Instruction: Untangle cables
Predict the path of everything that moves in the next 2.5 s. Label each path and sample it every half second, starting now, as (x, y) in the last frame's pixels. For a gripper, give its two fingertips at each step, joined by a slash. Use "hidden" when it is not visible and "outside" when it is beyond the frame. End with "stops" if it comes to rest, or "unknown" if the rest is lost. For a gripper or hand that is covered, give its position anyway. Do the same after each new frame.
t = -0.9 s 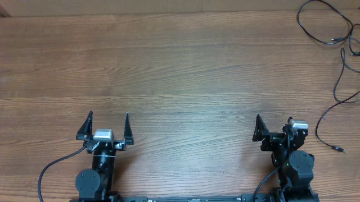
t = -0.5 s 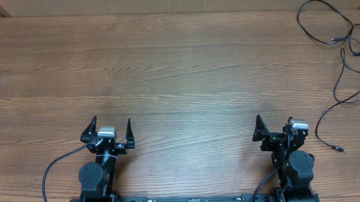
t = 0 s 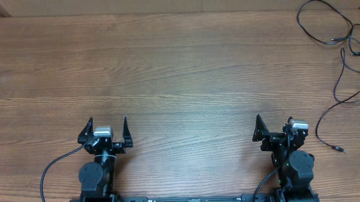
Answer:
robot's right gripper: (259, 117)/(287, 118) (259, 117)/(287, 118) (261, 113)/(290, 114) (266, 110)/(297, 110) (259, 113)/(291, 110) (259, 114)/(291, 110)

